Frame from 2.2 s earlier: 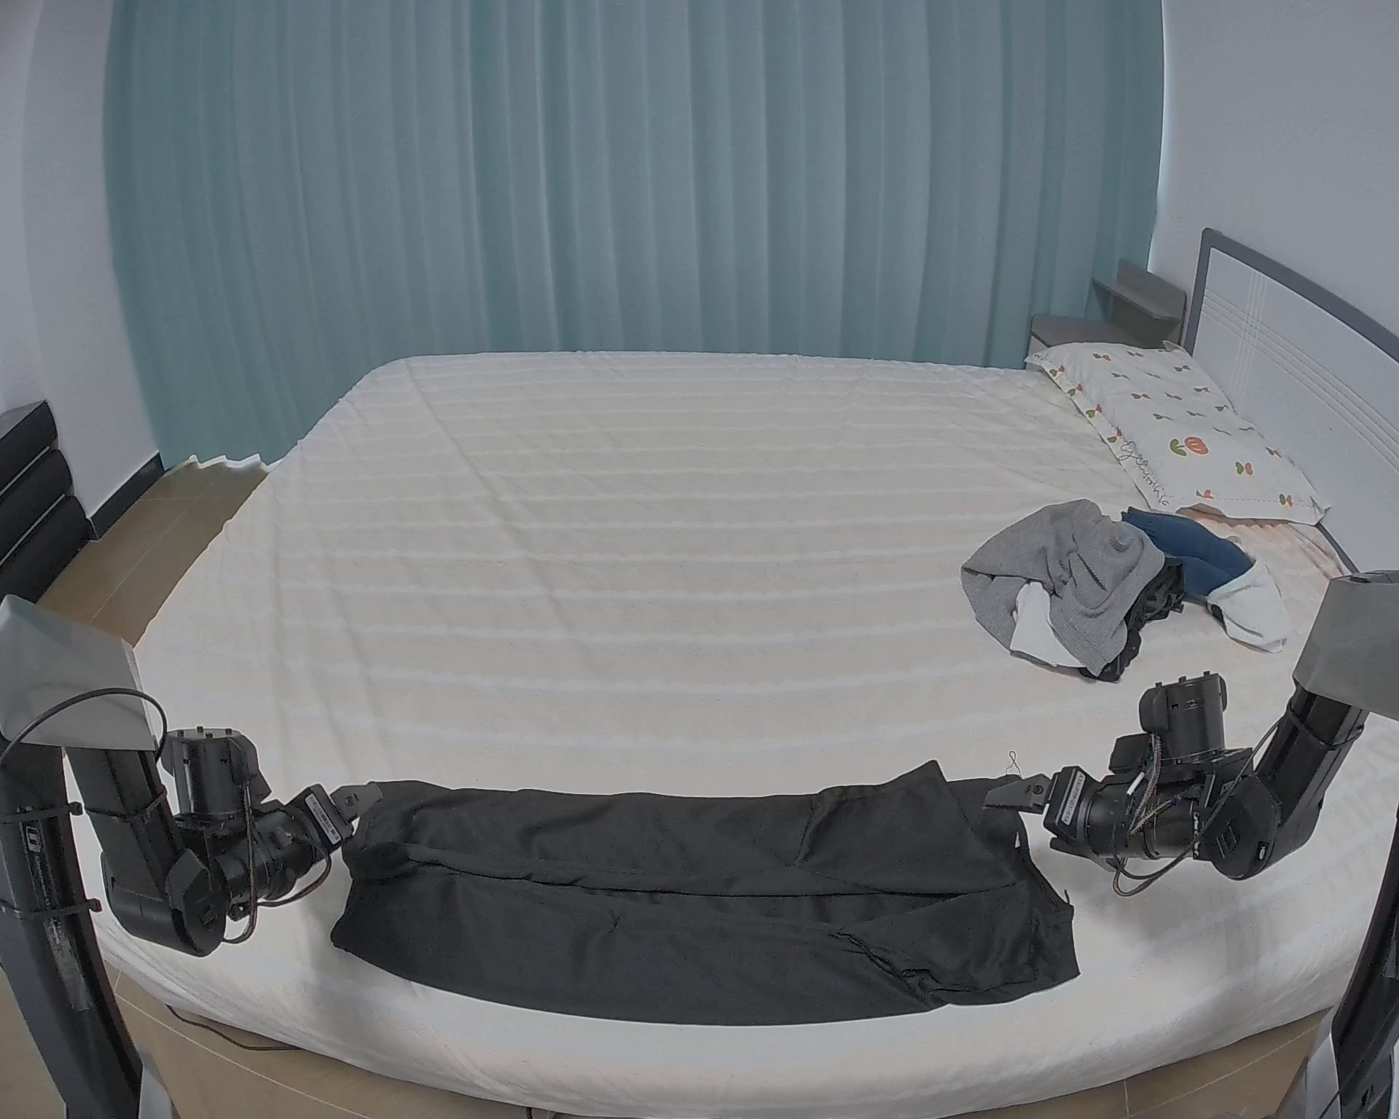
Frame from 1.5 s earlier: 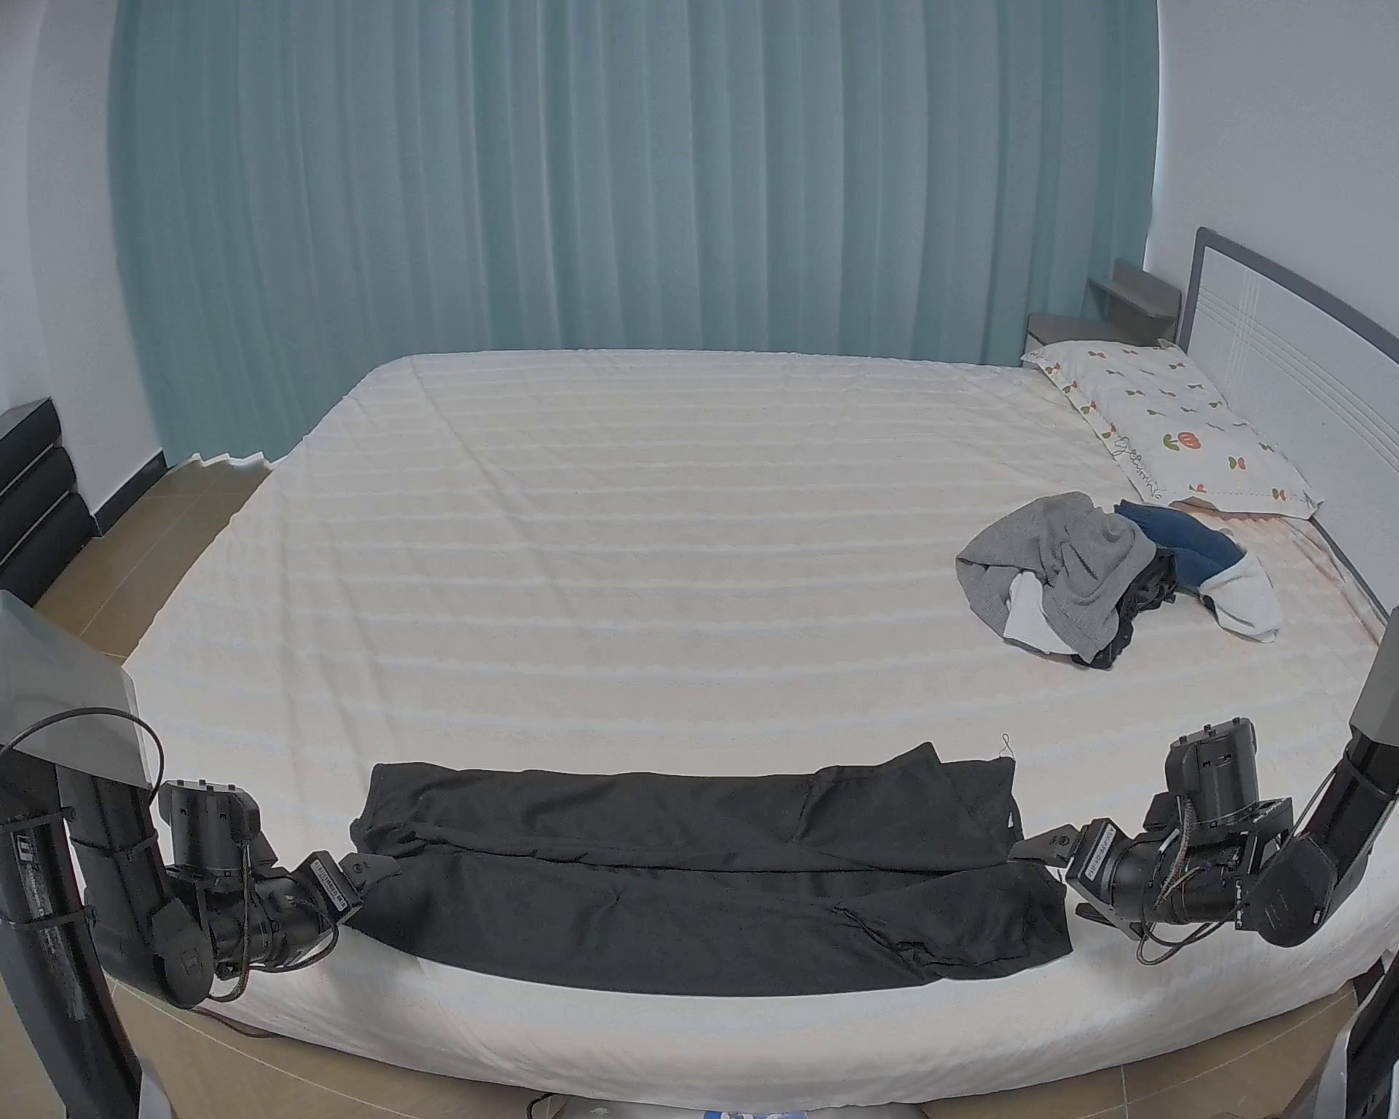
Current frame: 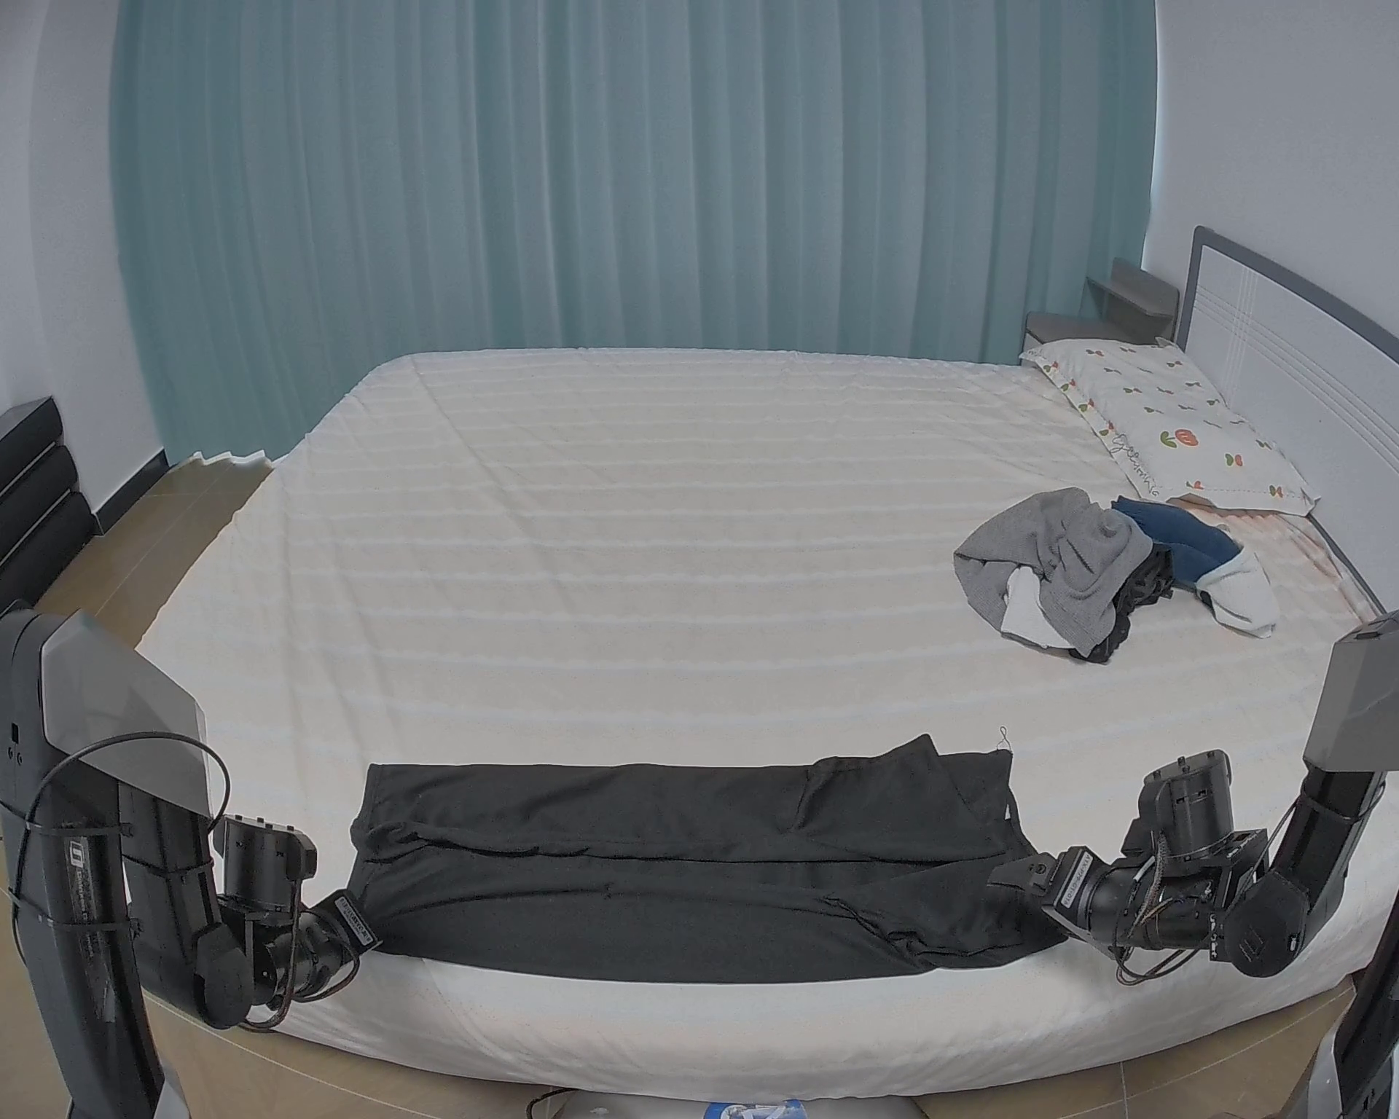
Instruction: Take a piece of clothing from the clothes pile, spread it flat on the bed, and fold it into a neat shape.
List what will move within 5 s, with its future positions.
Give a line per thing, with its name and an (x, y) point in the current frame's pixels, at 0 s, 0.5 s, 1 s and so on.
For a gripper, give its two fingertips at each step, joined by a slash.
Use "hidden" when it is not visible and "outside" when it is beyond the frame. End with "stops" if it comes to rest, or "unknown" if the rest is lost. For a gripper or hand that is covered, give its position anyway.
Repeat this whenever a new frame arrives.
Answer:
robot's left gripper: (351, 932)/(355, 929) (309, 914)/(370, 860) (326, 846)/(382, 782) (345, 848)/(404, 785) (365, 808)/(368, 804) (359, 774)/(362, 770) (358, 773)/(361, 769) (358, 774)/(361, 770) (350, 714)/(353, 710) (340, 726)/(342, 721) (357, 832)/(361, 829)
robot's right gripper: (997, 867)/(1063, 916) (1000, 851)/(1065, 902) (992, 843)/(1057, 894) (990, 845)/(1055, 896) (978, 811)/(1038, 872) (929, 788)/(990, 858) (927, 785)/(988, 851) (960, 799)/(971, 810) (975, 716)/(978, 720) (990, 721)/(993, 725) (986, 826)/(990, 828)

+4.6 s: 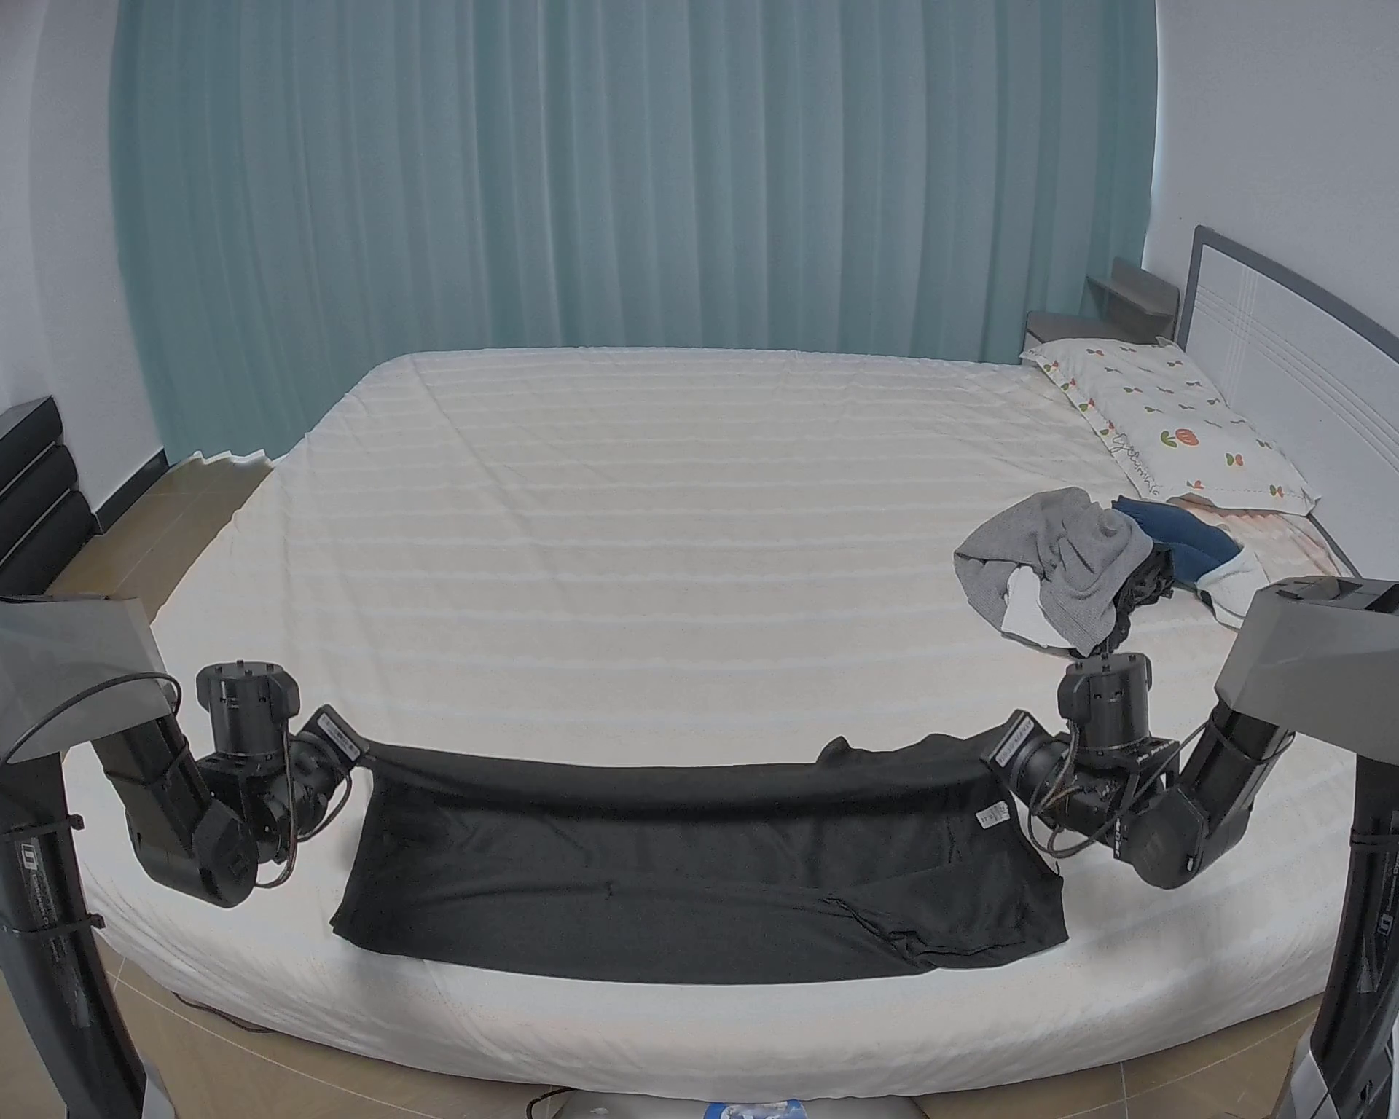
robot's left gripper: (341, 753)/(344, 749) (358, 838)/(362, 835) (323, 865)/(389, 818) (299, 784)/(357, 720) (322, 787)/(373, 720) (325, 793)/(375, 727) (325, 790)/(375, 724) (345, 799)/(399, 735) (380, 774)/(383, 771) (366, 767)/(369, 764) (359, 794)/(409, 733)
robot's right gripper: (995, 753)/(998, 756) (985, 827)/(989, 830) (970, 791)/(1028, 834) (986, 718)/(1046, 776) (925, 739)/(994, 779) (962, 789)/(967, 791) (984, 794)/(988, 796) (958, 747)/(1025, 789) stops

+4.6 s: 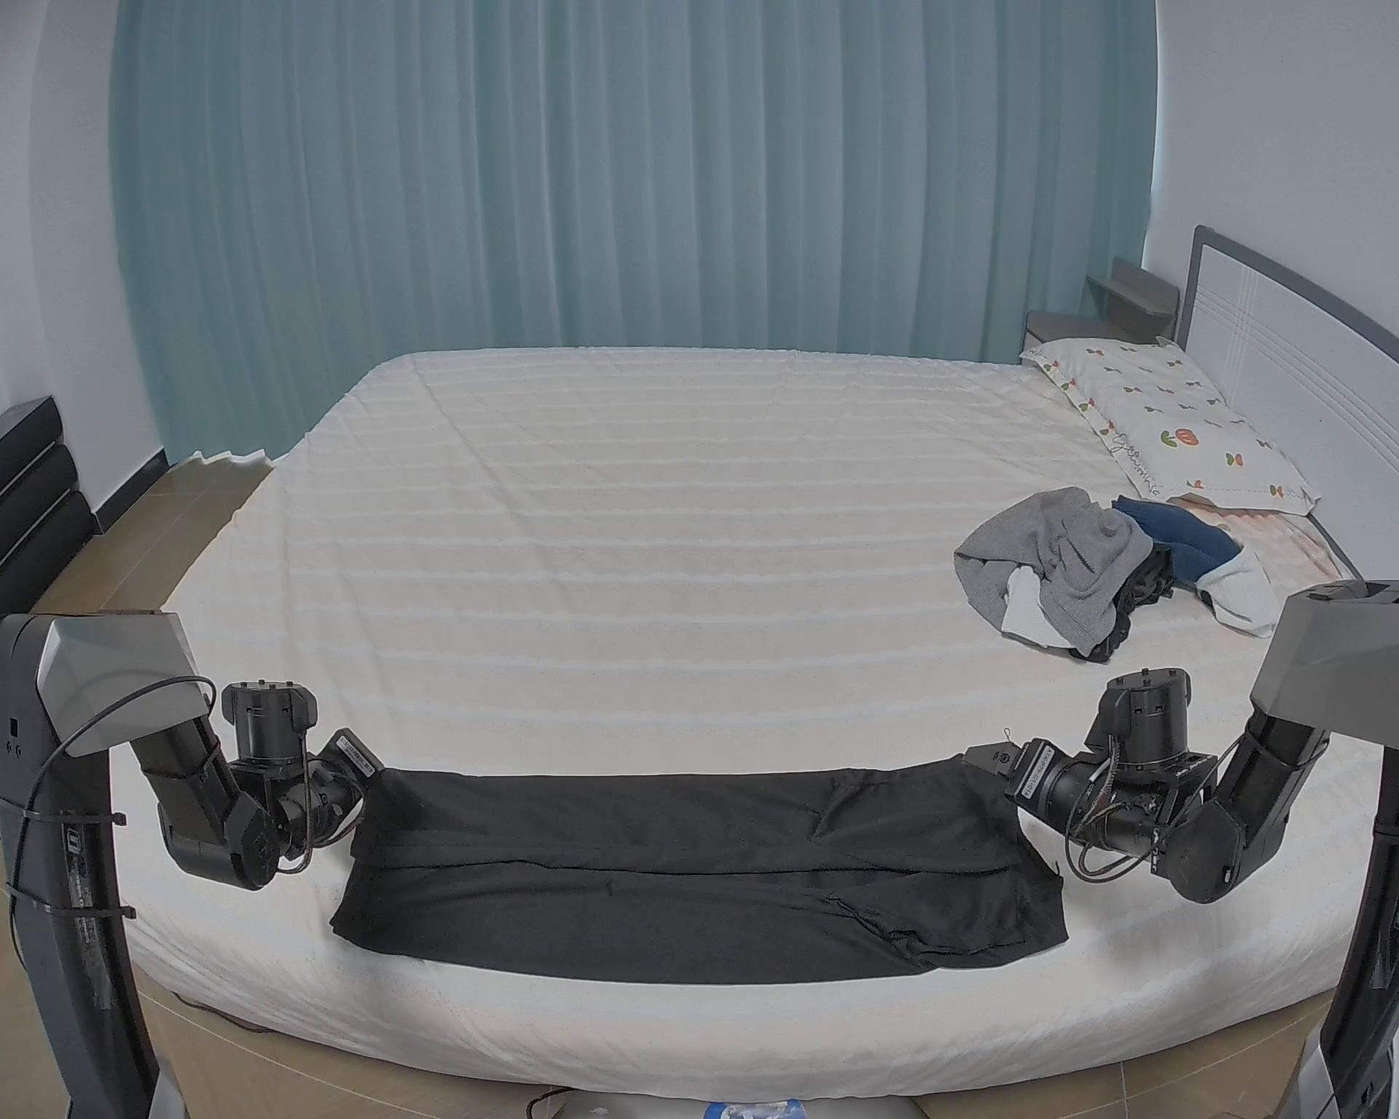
black shirt: (706, 872) (706, 872) (706, 872) (705, 871) (704, 870) (704, 864) (704, 848) stops
robot's left gripper: (364, 773)/(371, 764) (363, 795)/(415, 734) (381, 768)/(385, 764) (360, 768)/(363, 764) (359, 770)/(362, 767) (327, 810)/(375, 744) (320, 835)/(375, 776) (341, 885)/(407, 841) (357, 873)/(361, 871) (340, 884)/(344, 883) (303, 870)/(370, 830)
robot's right gripper: (973, 745)/(1039, 792) (968, 747)/(1035, 794) (971, 742)/(1036, 791) (975, 737)/(1040, 786) (979, 740)/(1044, 789) (991, 760)/(1056, 810) (992, 784)/(1056, 838) stops

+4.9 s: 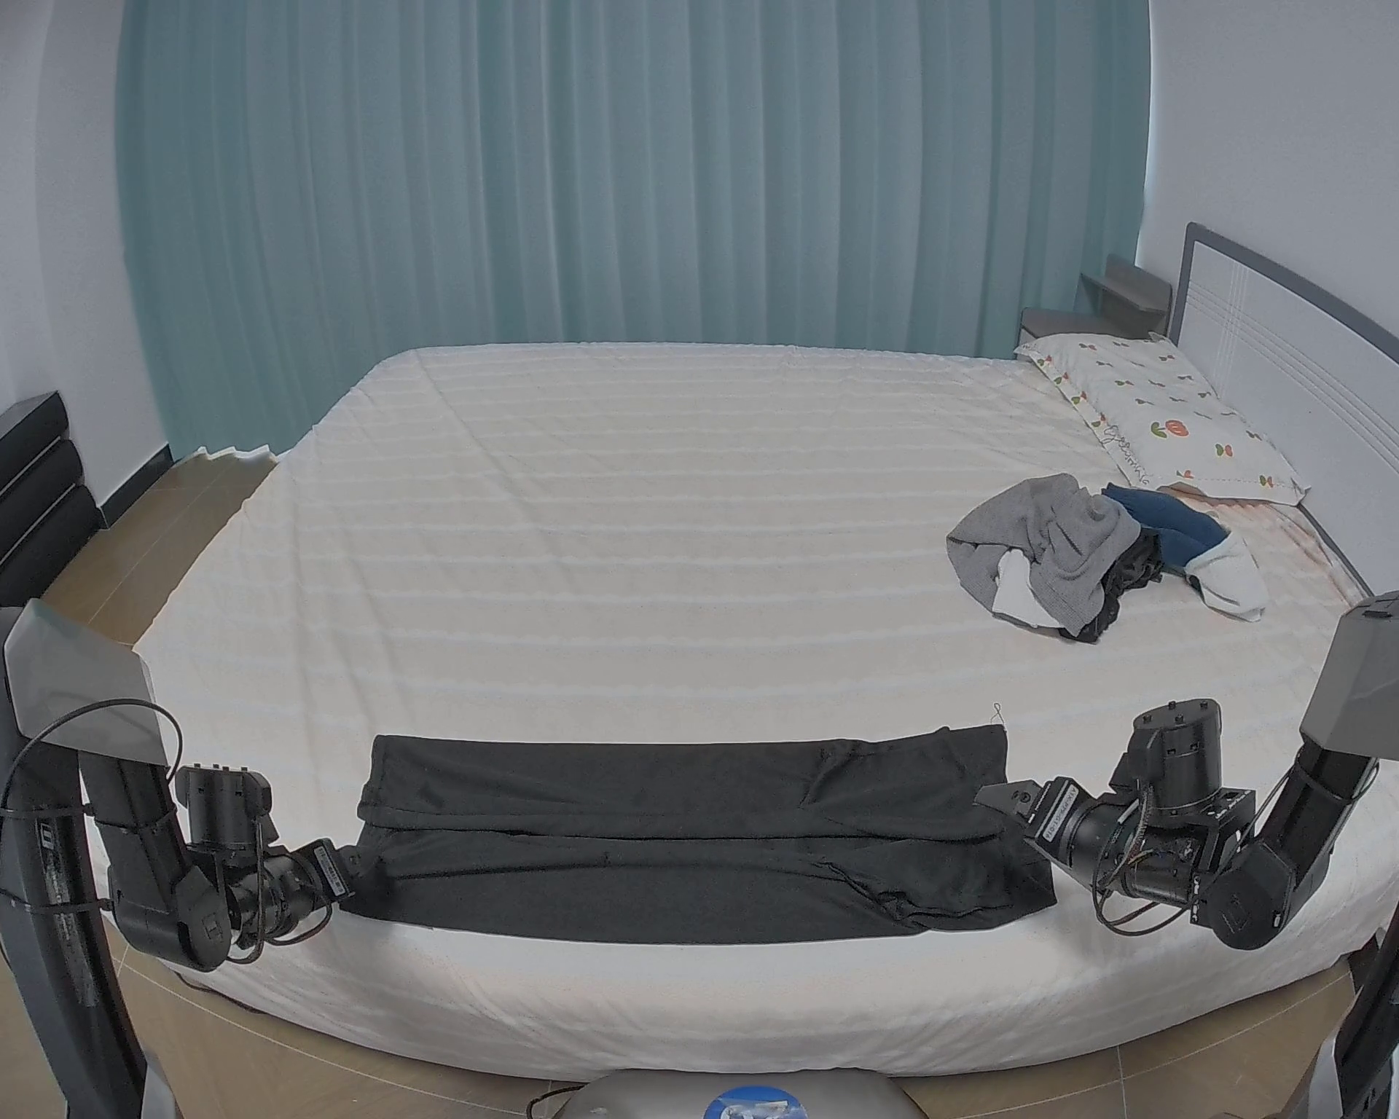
black shirt: (702, 837) (702, 837) (702, 837) (702, 837) (703, 837) (702, 833) (699, 823) (696, 802) (681, 804) (647, 807) (600, 812)
robot's left gripper: (302, 882)/(372, 849) (334, 811)/(394, 759) (345, 821)/(421, 793) (363, 825)/(440, 798) (397, 813)/(403, 811) (383, 797)/(388, 795) (382, 788)/(387, 786) (398, 762)/(403, 759) (427, 760)/(432, 757) (507, 747)/(513, 743) (610, 726)/(617, 723)
robot's right gripper: (985, 786)/(1050, 839) (972, 790)/(1038, 841) (960, 793)/(1027, 844) (948, 801)/(1016, 850) (947, 803)/(1016, 852) (973, 801)/(1038, 852) (989, 796)/(1049, 854) (983, 793)/(1044, 851) (984, 784)/(1044, 843) (968, 788)/(1031, 846) (961, 791)/(1025, 847)

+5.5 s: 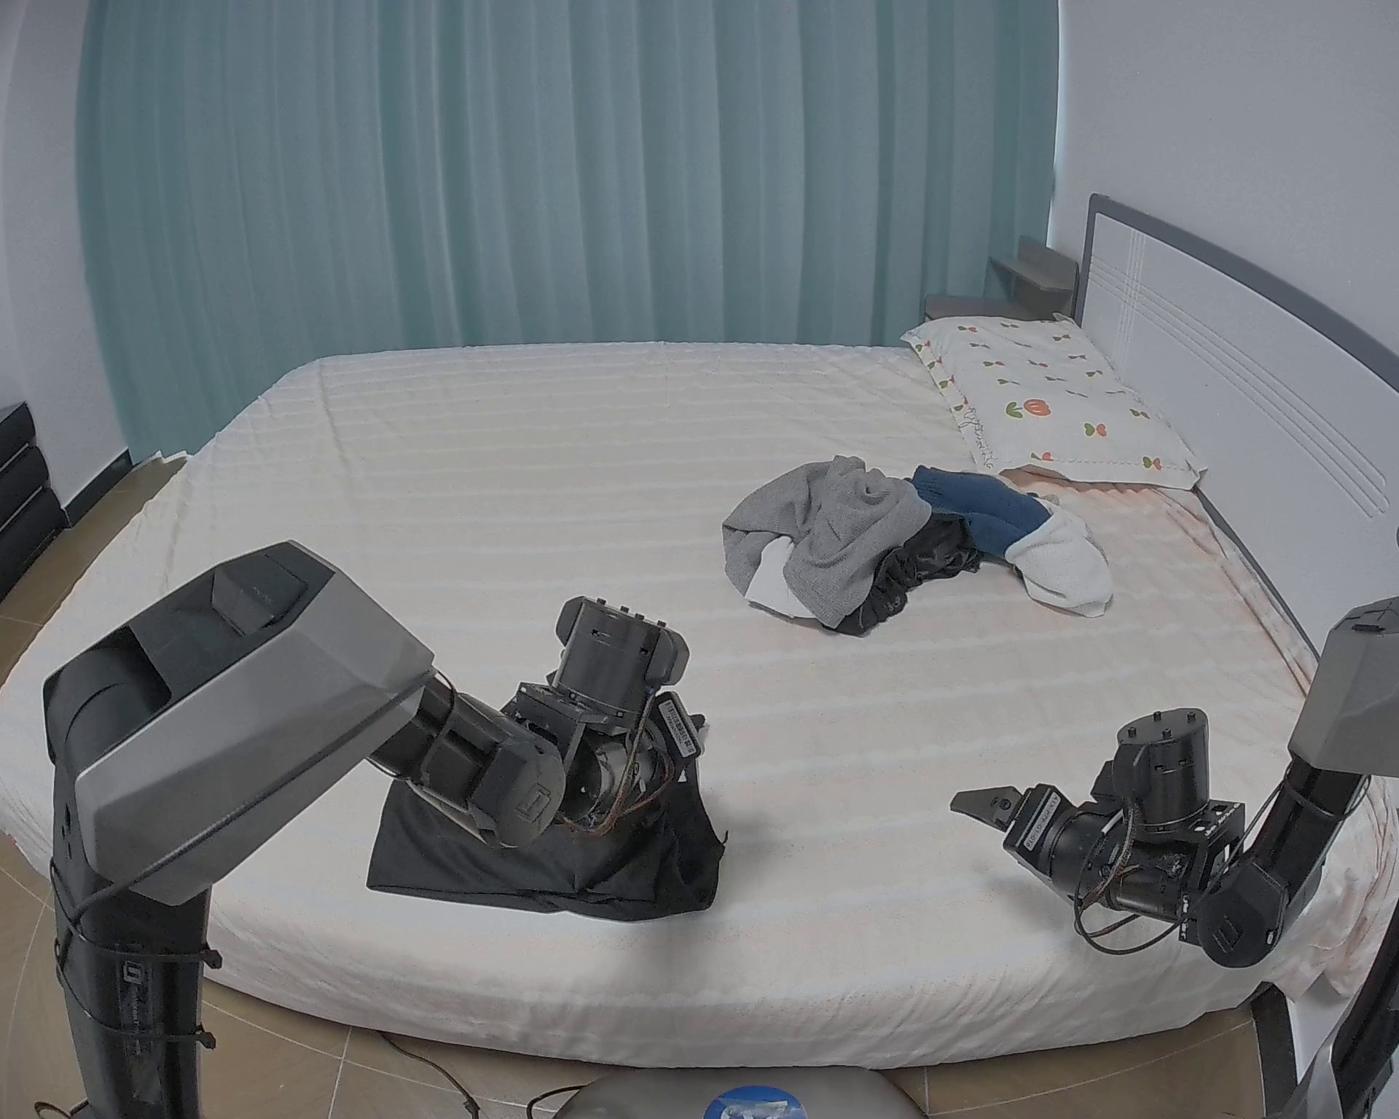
black shirt: (553, 817) (555, 819) (555, 820) (594, 820) (684, 820) (784, 817) (848, 820) (857, 831) (858, 832) (860, 836) (864, 850)
robot's left gripper: (638, 750)/(670, 734) (595, 784)/(692, 731) (455, 800)/(528, 728) (431, 808)/(484, 722) (423, 817)/(471, 729) (424, 830)/(472, 743) (427, 835)/(476, 751) stops
robot's right gripper: (960, 791)/(1023, 848) (959, 795)/(1023, 851) (955, 806)/(1020, 860) (953, 801)/(1019, 854) (928, 776)/(998, 826) (887, 799)/(979, 828) (923, 799)/(1020, 817) (990, 844)/(1082, 859) (1048, 852)/(1133, 871) (996, 778)/(1068, 825) (902, 777)/(976, 825)

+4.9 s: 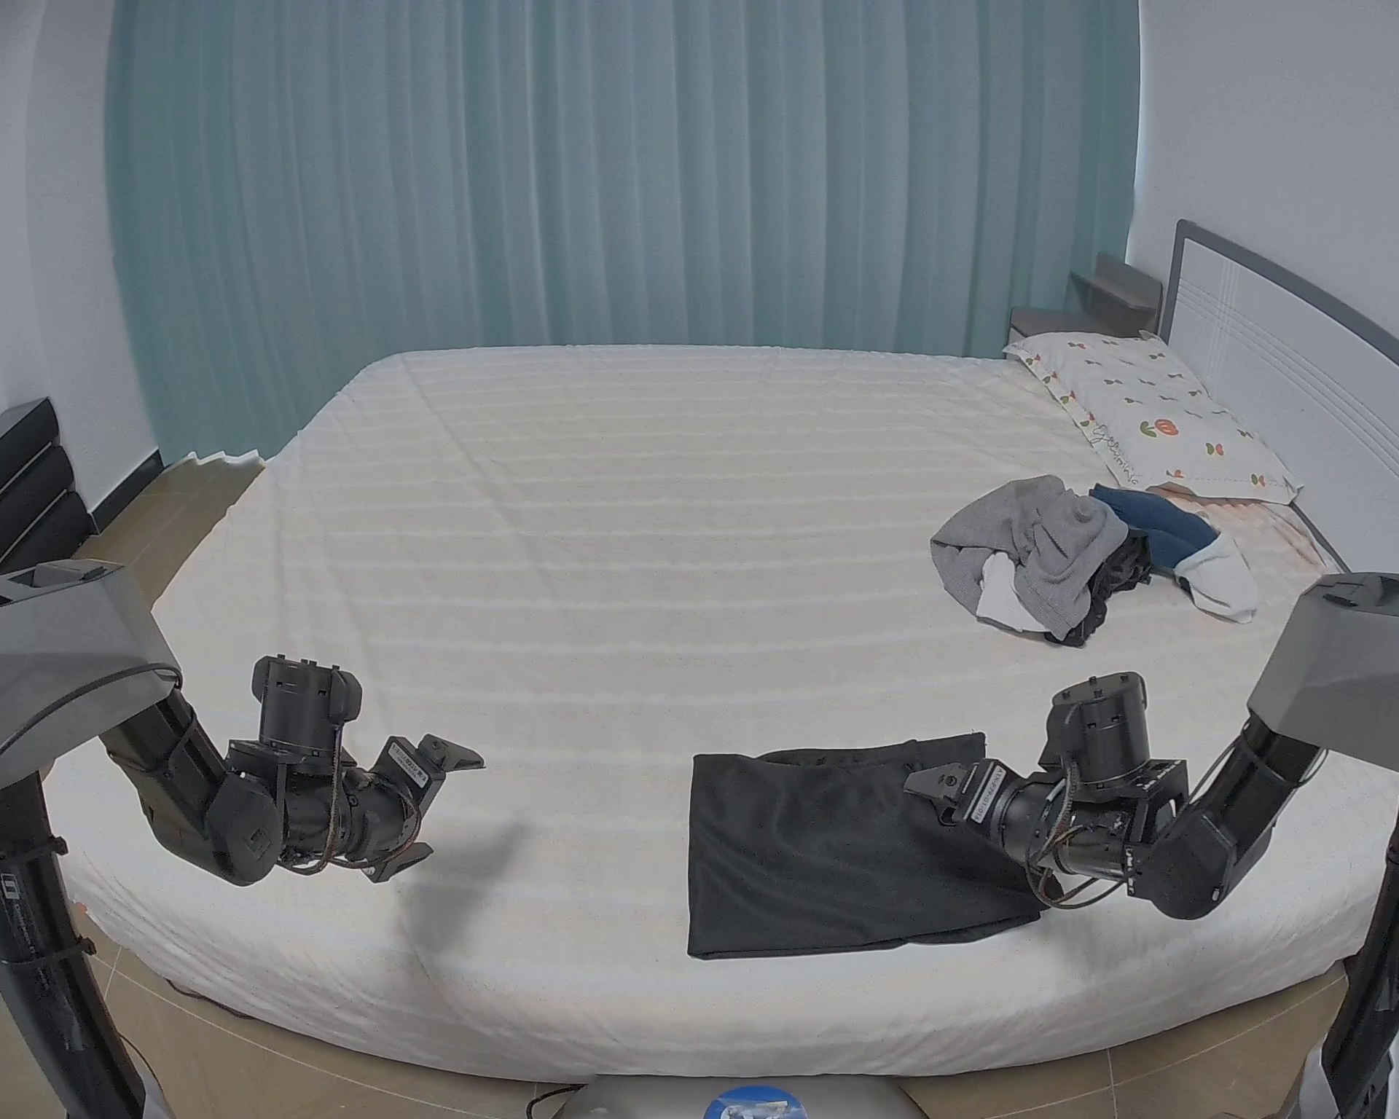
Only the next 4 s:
robot's right gripper: (912, 772)/(986, 821) (900, 799)/(975, 844) (882, 772)/(955, 818) (947, 704)/(1008, 756) (964, 709)/(1026, 756) (984, 735)/(996, 744) (1016, 739)/(1019, 741) (1026, 738)/(1032, 743) (1009, 761)/(1067, 807)

